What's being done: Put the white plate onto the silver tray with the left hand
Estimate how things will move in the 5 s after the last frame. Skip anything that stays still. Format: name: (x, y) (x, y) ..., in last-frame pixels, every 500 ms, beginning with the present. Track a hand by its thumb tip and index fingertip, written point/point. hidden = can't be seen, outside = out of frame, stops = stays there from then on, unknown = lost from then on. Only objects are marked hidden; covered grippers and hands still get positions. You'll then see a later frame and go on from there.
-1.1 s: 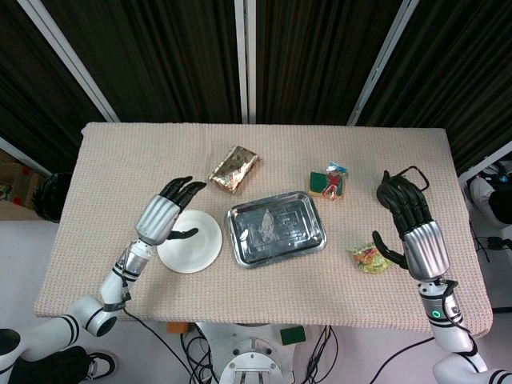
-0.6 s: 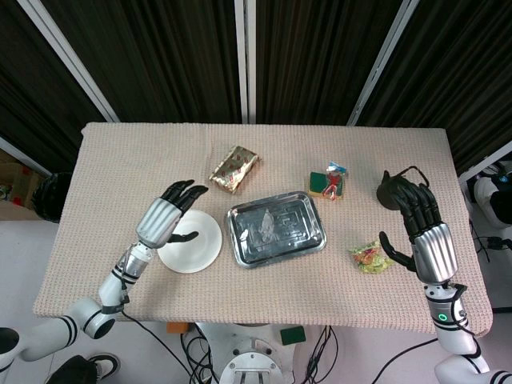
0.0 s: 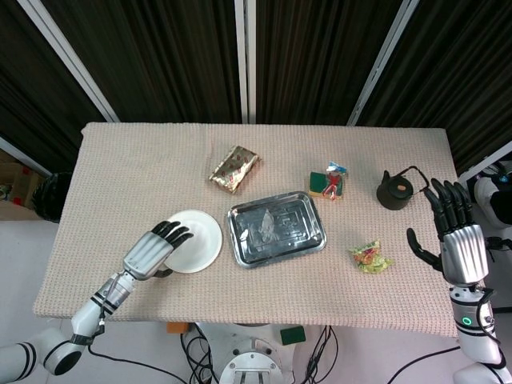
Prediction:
white plate: (189, 241) (189, 241) (190, 239) (190, 238) (192, 234) (192, 230) (184, 221) (188, 213) (225, 214) (261, 215) (273, 221)
left robot hand: (172, 270)/(193, 235) (177, 269)/(195, 239) (180, 266)/(197, 240) (181, 262)/(194, 243) (182, 256)/(190, 244) (181, 248)/(185, 240) (171, 235)/(173, 228) (172, 226)/(174, 220) (207, 226)/(210, 219) (246, 223)/(248, 218) (256, 231)/(259, 224)
right robot hand: (410, 230)/(426, 190) (418, 231)/(435, 190) (414, 232)/(430, 190) (413, 232)/(428, 191) (414, 232)/(429, 191) (414, 232)/(430, 191) (416, 233)/(431, 191) (417, 233)/(433, 192) (421, 231)/(439, 191) (432, 227)/(452, 187) (437, 227)/(458, 186)

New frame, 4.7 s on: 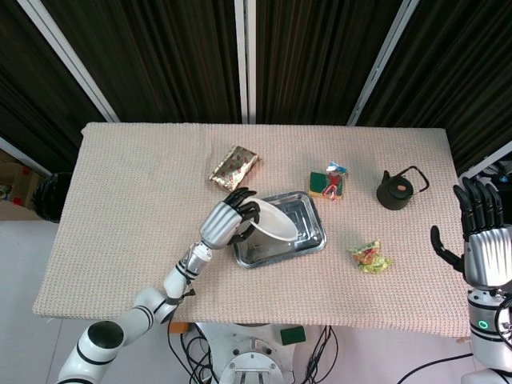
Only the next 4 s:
white plate: (270, 218) (275, 223) (274, 227) (273, 229) (275, 231) (273, 231) (270, 230) stops
left robot hand: (254, 226)/(257, 220) (258, 234)/(261, 227) (256, 240)/(259, 231) (256, 243)/(258, 236) (258, 245)/(274, 223) (253, 243)/(275, 216) (242, 240)/(267, 208) (230, 234)/(255, 199) (158, 237)/(168, 191)
right robot hand: (434, 226)/(455, 186) (438, 227)/(461, 186) (439, 227)/(462, 187) (438, 227)/(460, 187) (438, 227)/(460, 187) (437, 227)/(459, 187) (434, 228)/(455, 188) (434, 229)/(456, 189) (448, 242)/(462, 201)

